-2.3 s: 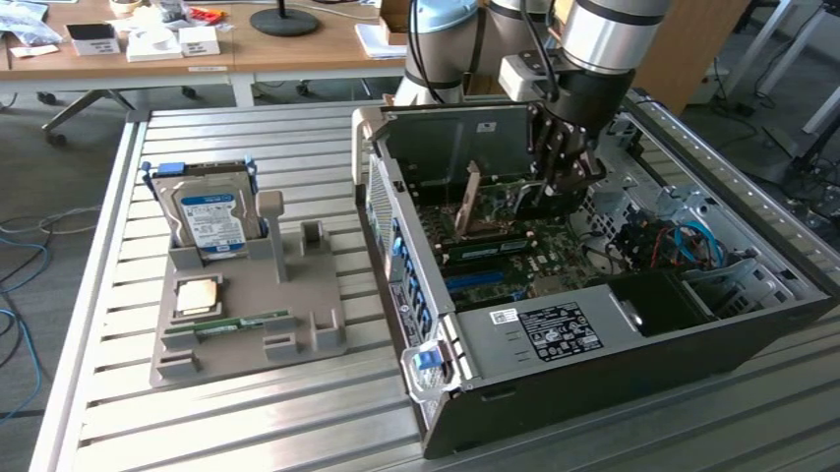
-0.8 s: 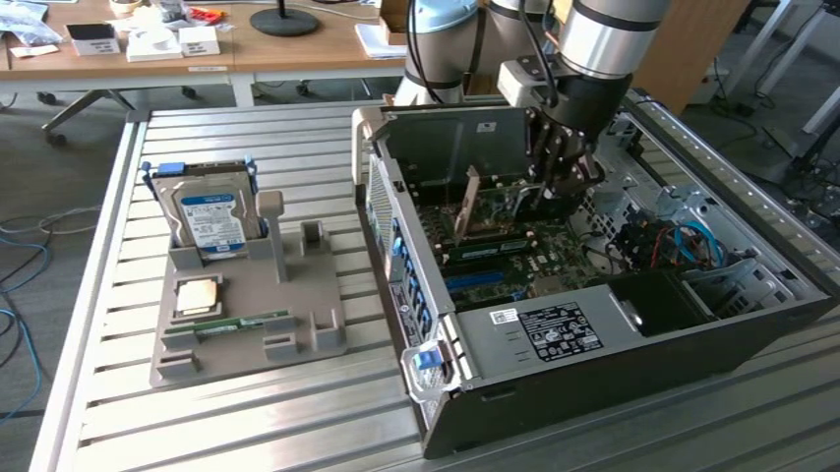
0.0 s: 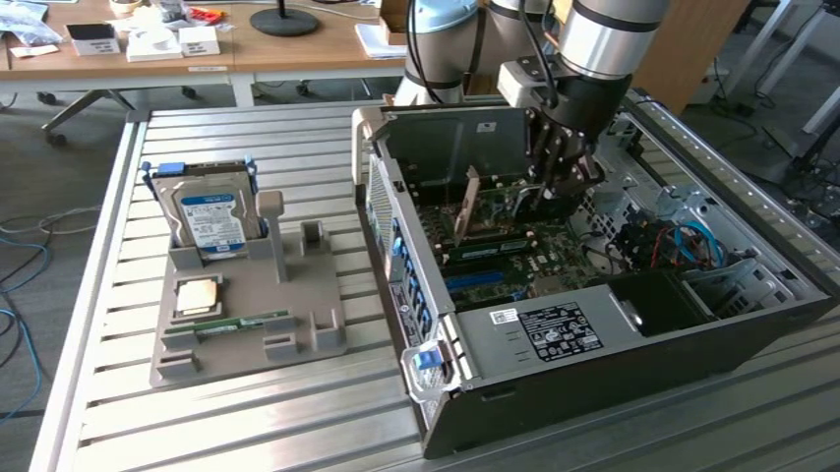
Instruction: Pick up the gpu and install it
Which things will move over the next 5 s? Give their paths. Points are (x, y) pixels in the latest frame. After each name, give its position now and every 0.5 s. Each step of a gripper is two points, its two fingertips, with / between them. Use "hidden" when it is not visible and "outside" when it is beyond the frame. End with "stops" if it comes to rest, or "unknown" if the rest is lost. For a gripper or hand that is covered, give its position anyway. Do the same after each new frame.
graphics card: (520, 205) (519, 206) (518, 207) (517, 208) (516, 210) (515, 214) (513, 217) stops
gripper: (534, 195)/(540, 205) (533, 196)/(540, 206) (533, 197)/(539, 206) (533, 198)/(539, 208) (531, 201)/(537, 210) (530, 204)/(535, 214) (528, 207)/(534, 217) stops

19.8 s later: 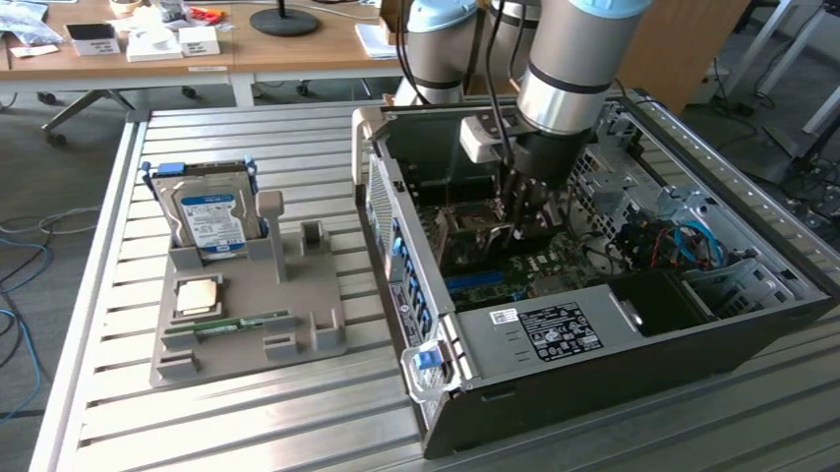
graphics card: (491, 243) (489, 244) (488, 246) (486, 247) (484, 248) (482, 249) (481, 249) stops
gripper: (506, 233)/(512, 243) (506, 235)/(511, 245) (501, 238)/(507, 248) (500, 239)/(505, 249) (499, 240)/(505, 250) (498, 241)/(504, 252) (496, 242)/(501, 253) stops

